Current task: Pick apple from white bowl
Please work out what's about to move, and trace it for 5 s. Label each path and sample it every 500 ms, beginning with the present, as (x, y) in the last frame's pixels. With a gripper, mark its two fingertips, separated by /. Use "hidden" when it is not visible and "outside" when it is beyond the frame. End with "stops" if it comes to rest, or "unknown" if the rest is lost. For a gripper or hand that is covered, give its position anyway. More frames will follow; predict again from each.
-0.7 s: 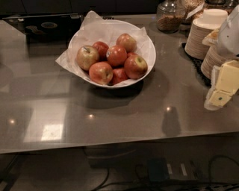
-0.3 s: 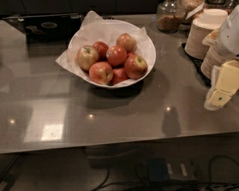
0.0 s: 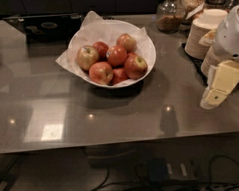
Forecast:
robot gripper: (206, 106)/(200, 42) (185, 96)/(184, 40) (173, 92)/(173, 40) (165, 91)/(166, 40) (158, 90)/(158, 40) (143, 83)/(143, 43) (136, 80)/(137, 44) (134, 80)/(135, 44) (132, 79)/(134, 44) (131, 79)/(133, 48) (130, 80)/(133, 51)

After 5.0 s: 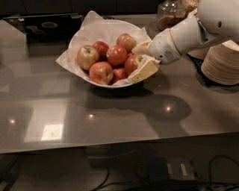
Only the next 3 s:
red apple with yellow-green patch: (136, 66) (136, 66) (135, 66) (135, 64) (135, 62) (134, 58) (132, 50)
robot gripper: (130, 80)/(133, 51) (130, 78)/(132, 53) (129, 75)/(131, 56) (129, 73)/(130, 54) (129, 70)/(130, 52) (128, 66)/(128, 47) (126, 57)/(125, 38)

